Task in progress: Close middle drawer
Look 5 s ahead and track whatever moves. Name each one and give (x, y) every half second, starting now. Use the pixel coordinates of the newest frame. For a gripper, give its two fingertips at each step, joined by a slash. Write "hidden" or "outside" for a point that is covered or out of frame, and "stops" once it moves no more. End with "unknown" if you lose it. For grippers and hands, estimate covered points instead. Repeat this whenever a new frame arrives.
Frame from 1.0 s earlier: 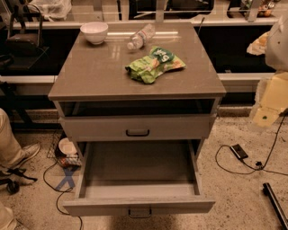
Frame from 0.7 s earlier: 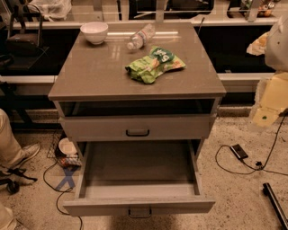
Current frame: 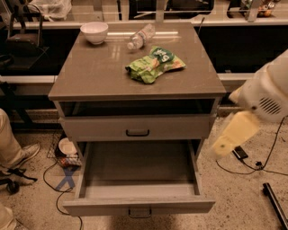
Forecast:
grey drawer with black handle: (139, 178) (139, 178) (139, 178) (139, 178) (139, 178) (139, 178) (139, 178) (139, 178) (139, 178) (139, 170) (139, 164)
robot gripper: (214, 155)/(230, 97) (174, 175)/(173, 169) (170, 179)/(169, 174) (169, 185)/(168, 180) (169, 196)/(168, 191) (172, 209)/(170, 204) (174, 223)/(172, 218) (178, 224)/(176, 220) (182, 217)/(180, 211) (179, 211)/(178, 206) (180, 212)/(179, 207)

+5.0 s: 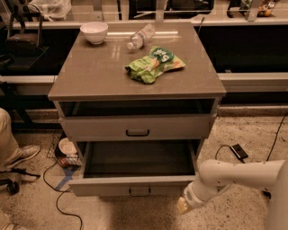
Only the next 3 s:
grey drawer with black handle: (139, 164) (139, 162) (139, 157) (139, 152) (139, 145) stops
robot gripper: (180, 212)/(179, 207) (178, 206)/(177, 200) (175, 193)/(173, 188) (172, 188)/(171, 183) (165, 173)/(164, 168) (157, 163)/(157, 158) (158, 162)/(158, 158)

